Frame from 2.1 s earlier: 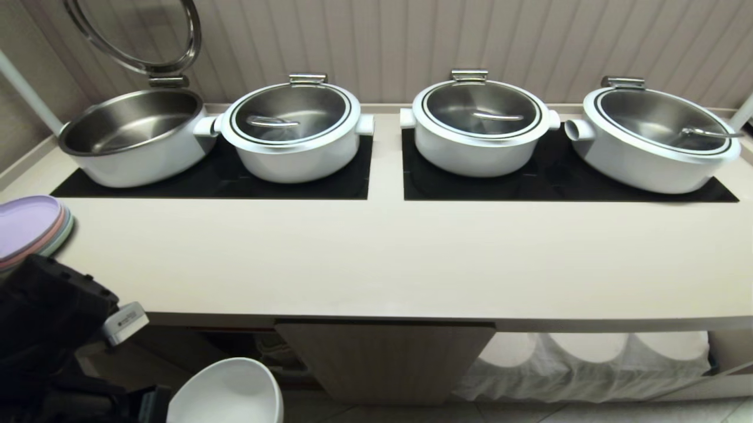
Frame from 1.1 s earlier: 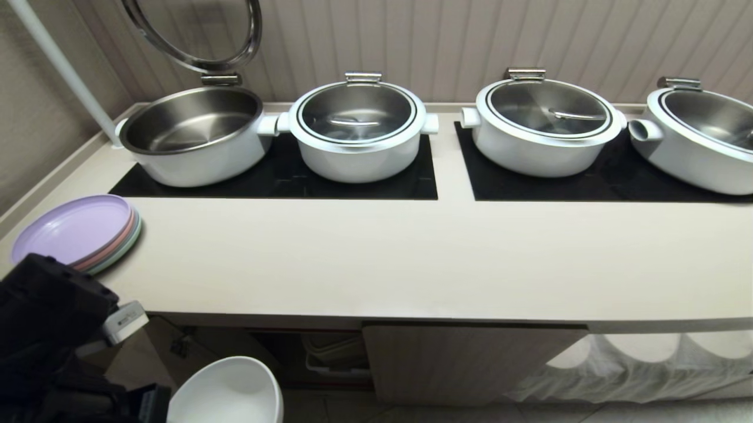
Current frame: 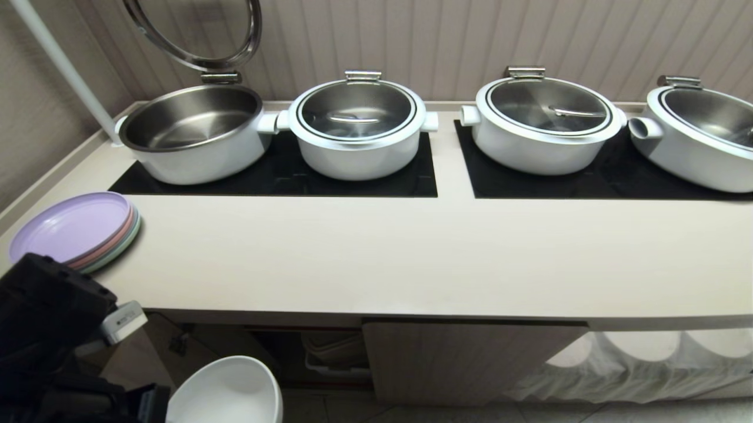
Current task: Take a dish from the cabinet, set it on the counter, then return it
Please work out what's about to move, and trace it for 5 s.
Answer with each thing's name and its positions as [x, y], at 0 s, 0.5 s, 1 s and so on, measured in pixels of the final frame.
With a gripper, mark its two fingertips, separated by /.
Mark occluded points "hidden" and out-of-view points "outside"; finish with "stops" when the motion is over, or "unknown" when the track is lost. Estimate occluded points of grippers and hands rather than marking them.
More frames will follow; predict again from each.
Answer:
white bowl: [224, 409] [224, 411] [225, 409] [226, 407] [227, 405] [232, 402] stops
robot's left gripper: outside/[180, 422] outside outside outside [181, 419]/[185, 418] [190, 414]/[193, 413] stops

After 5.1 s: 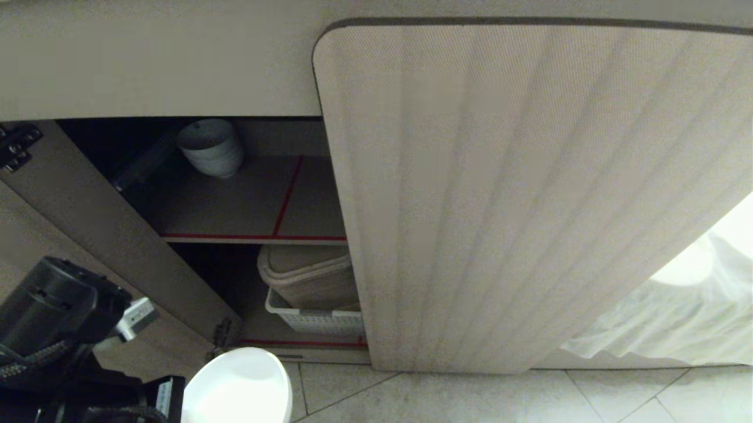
white bowl: [237, 398] [237, 399] [237, 396] [239, 385] [241, 375] [247, 356] [255, 325] [257, 312] [258, 304] [263, 291] [266, 261]
robot's left gripper: [191, 412]/[195, 411] [191, 413]/[194, 412] [191, 413]/[194, 412] [197, 399]/[200, 397] [203, 387]/[207, 385] [210, 373]/[213, 371] [222, 338]/[225, 336] [224, 333]/[226, 331] [222, 327]/[225, 325] [230, 315]/[232, 313] [237, 284]/[238, 282]

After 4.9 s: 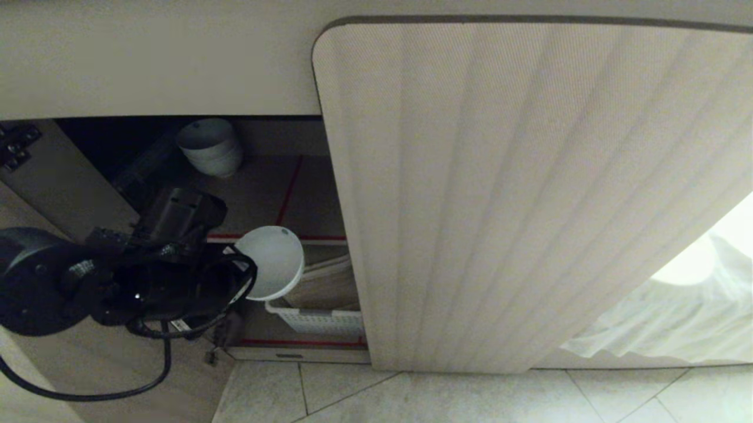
white bowl: [267, 263] [256, 250] [249, 241] [251, 242] [254, 231] [256, 219] [261, 213] [269, 214] [270, 212] stops
robot's left gripper: [237, 287]/[239, 285] [229, 277]/[231, 275] [224, 267]/[225, 265] [226, 269]/[228, 267] [232, 254]/[233, 252] [235, 241]/[236, 239] [243, 238]/[244, 236] [253, 241]/[254, 238] [258, 242]/[259, 239] [254, 237]/[255, 234] [248, 232]/[249, 230]

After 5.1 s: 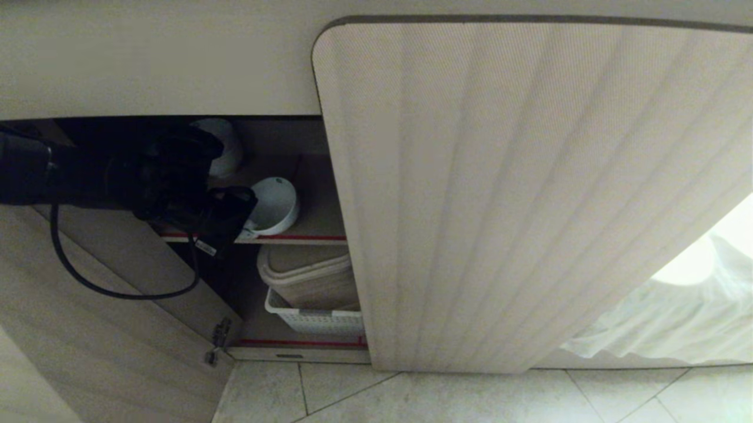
robot's left gripper: [247, 231]/[249, 229] [246, 227]/[248, 225] [246, 228]/[247, 227] [244, 226]/[245, 224] [237, 216]/[238, 215] [244, 215]/[245, 213] [252, 229]/[254, 227] [249, 239]/[250, 238] [244, 238]/[246, 236] [242, 226]/[243, 225] [243, 220]/[244, 218]

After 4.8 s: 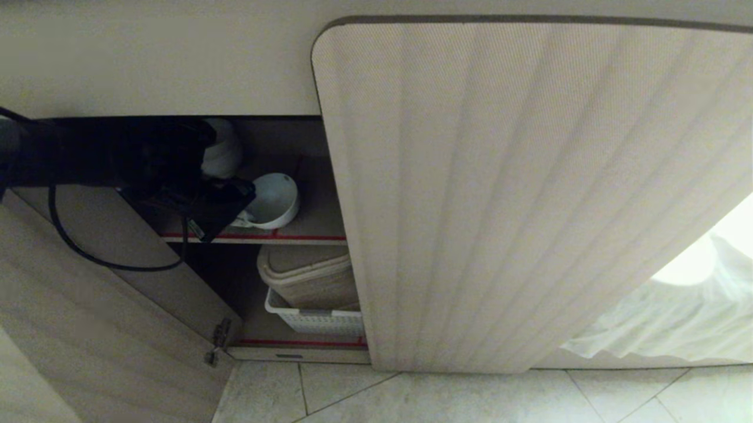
white bowl: [271, 201] [271, 199] [268, 198] [255, 202] [257, 201] [269, 201] stops
robot's left gripper: [242, 222]/[244, 220] [244, 220]/[245, 218] [243, 219]/[247, 215] [231, 229]/[255, 205] [228, 224]/[259, 192] [226, 218]/[260, 184] [225, 219]/[259, 183] [217, 210]/[251, 173] [214, 195]/[246, 157] [210, 199]/[244, 162] [204, 209]/[238, 171]

